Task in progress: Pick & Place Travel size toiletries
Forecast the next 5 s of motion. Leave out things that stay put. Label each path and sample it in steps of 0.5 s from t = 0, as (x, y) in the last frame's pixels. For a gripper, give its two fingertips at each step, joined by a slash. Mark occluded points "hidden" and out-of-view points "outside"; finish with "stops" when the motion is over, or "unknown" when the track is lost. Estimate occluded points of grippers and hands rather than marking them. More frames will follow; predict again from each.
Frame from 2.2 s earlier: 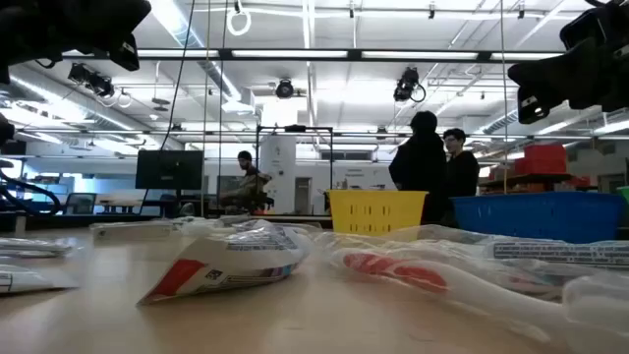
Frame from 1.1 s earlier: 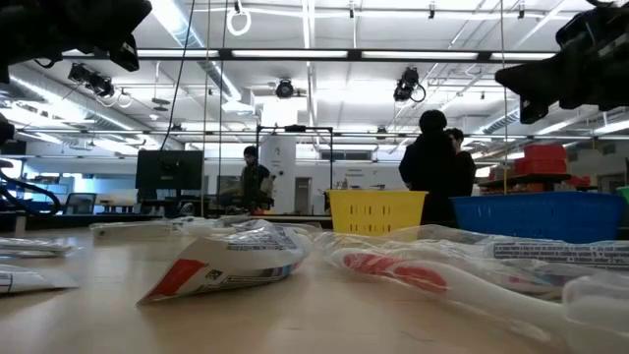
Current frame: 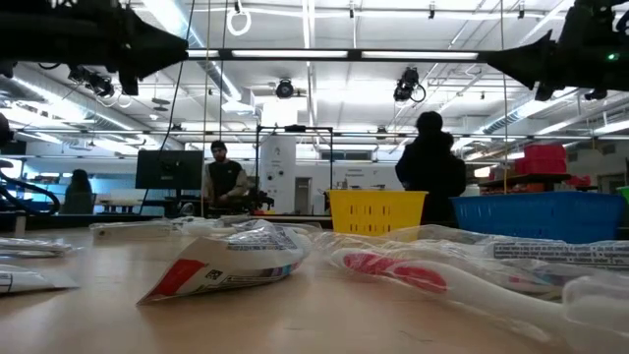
slim blue-white wrapped toiletry: (200, 224) (200, 224) (200, 224) (200, 224) (200, 224) (200, 224) (200, 224) (228, 194) (274, 179) (324, 169) (374, 159)
robot's left gripper: (190, 58)/(190, 49) (208, 101)/(216, 95) (205, 147)/(211, 146) (201, 185)/(201, 188) (193, 212)/(190, 218) (188, 231)/(185, 235) (191, 233)/(191, 233) (256, 186)/(256, 186) (321, 96)/(321, 96) (373, 139)/(373, 140) (383, 154)/(384, 155)
robot's right gripper: (485, 57)/(485, 58) (468, 50)/(468, 54) (421, 66)/(421, 74) (373, 103)/(376, 109) (353, 125)/(360, 129) (353, 124)/(360, 129) (353, 124)/(360, 129) (354, 130)/(361, 134) (358, 146)/(365, 150) (398, 171)/(404, 174) (412, 176)/(419, 180)

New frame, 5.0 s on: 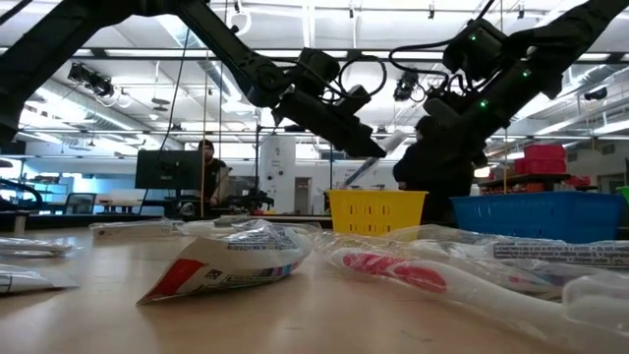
robot's left gripper: (383, 154)/(384, 155) (371, 172)/(372, 173) (371, 171)/(378, 173) (357, 158)/(362, 159) (288, 117)/(292, 116) (257, 120)/(260, 117) (246, 137)/(249, 134) (251, 138)/(254, 136) stops
robot's right gripper: (412, 176)/(419, 180) (413, 176)/(420, 180) (408, 170)/(414, 174) (406, 164)/(414, 165) (398, 157)/(406, 161) (397, 152)/(402, 157) (395, 106)/(393, 120) (405, 87)/(403, 106) (504, 228)/(495, 235) (518, 261)/(506, 260) (509, 242)/(504, 244)

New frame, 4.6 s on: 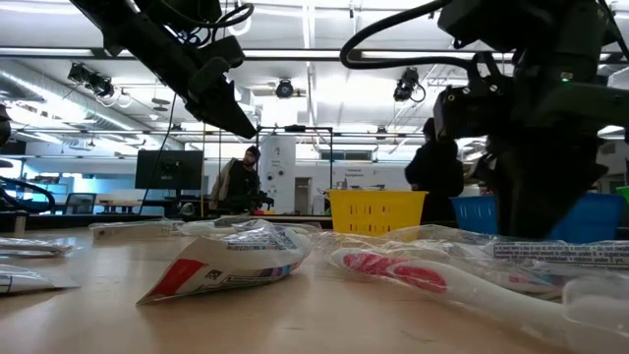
white toiletry in clear wrapper: hidden (539, 226) (504, 147) hidden hidden hidden hidden hidden hidden hidden hidden
robot's right gripper: (516, 261)/(508, 261) (500, 222)/(495, 225) (471, 126)/(471, 129) (513, 200)/(515, 200) (498, 189)/(500, 190) (427, 84)/(425, 99) (487, 120)/(470, 159) (546, 217)/(524, 254) (531, 265)/(513, 288) (534, 298)/(511, 298) (505, 259)/(489, 263)

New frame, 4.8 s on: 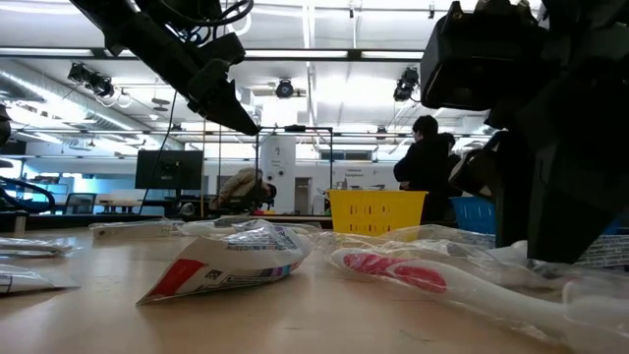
robot's left gripper: (254, 134)/(256, 133) (254, 134)/(256, 133) (254, 135)/(256, 134) (254, 134)/(256, 133) (254, 134)/(257, 132) (261, 126)/(264, 124) (261, 125)/(265, 123) (262, 126)/(265, 123) (262, 126)/(265, 123) (262, 127)/(264, 122) (234, 154)/(231, 153)
robot's right gripper: (525, 292)/(504, 294) (456, 164)/(447, 176) (615, 89)/(604, 103) outside outside outside outside outside outside (431, 48)/(427, 75) (382, 83)/(387, 96)

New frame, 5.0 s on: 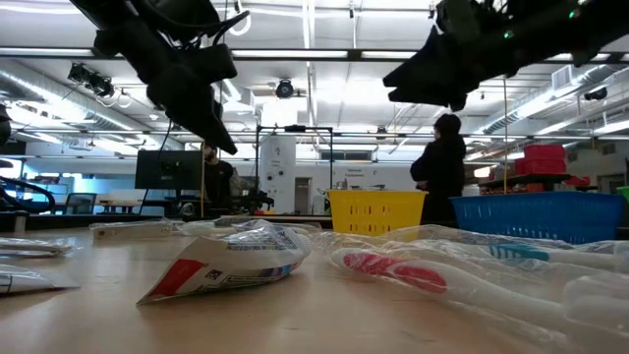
dark disposable razor: hidden hidden hidden hidden (195, 180) (279, 120) (337, 120) (364, 171) hidden hidden hidden
robot's left gripper: (234, 154)/(231, 153) (179, 186)/(175, 187) (154, 223)/(145, 227) (145, 236)/(140, 238) (183, 200)/(182, 200) (307, 89)/(308, 87) (352, 129)/(353, 127) (365, 184)/(368, 181) (359, 187)/(366, 181) (339, 123)/(340, 114) (256, 137)/(239, 127)
robot's right gripper: (382, 83)/(387, 96) (377, 102)/(379, 113) (376, 99)/(378, 110) (376, 98)/(378, 111) (376, 99)/(378, 110) (376, 99)/(378, 110) (409, 120)/(409, 128) stops

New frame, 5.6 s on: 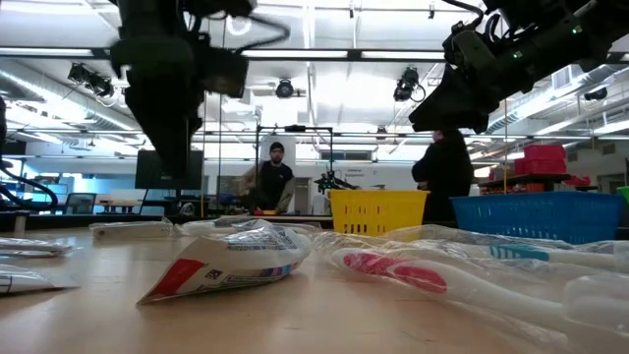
small white wrapped packet: (132, 231) (132, 231) (132, 231) (132, 231) (131, 231) (138, 227) (157, 217) (248, 140) (301, 97) (311, 85) (319, 76)
robot's left gripper: (183, 185)/(181, 182) (163, 181)/(162, 179) (160, 198)/(163, 196) (151, 206)/(156, 204) (142, 223)/(147, 221) (132, 239)/(134, 240) (160, 224)/(162, 224) (254, 145)/(256, 143) (306, 104)/(307, 100) (313, 97)/(314, 93) (330, 75)/(331, 70)
robot's right gripper: (409, 120)/(413, 128) (409, 120)/(413, 128) (409, 121)/(413, 129) (408, 120)/(413, 130) (407, 133)/(413, 143) (403, 126)/(409, 137) (402, 126)/(408, 135) (401, 123)/(407, 133) (371, 96)/(373, 110) (356, 61)/(356, 81) (350, 33)/(347, 57)

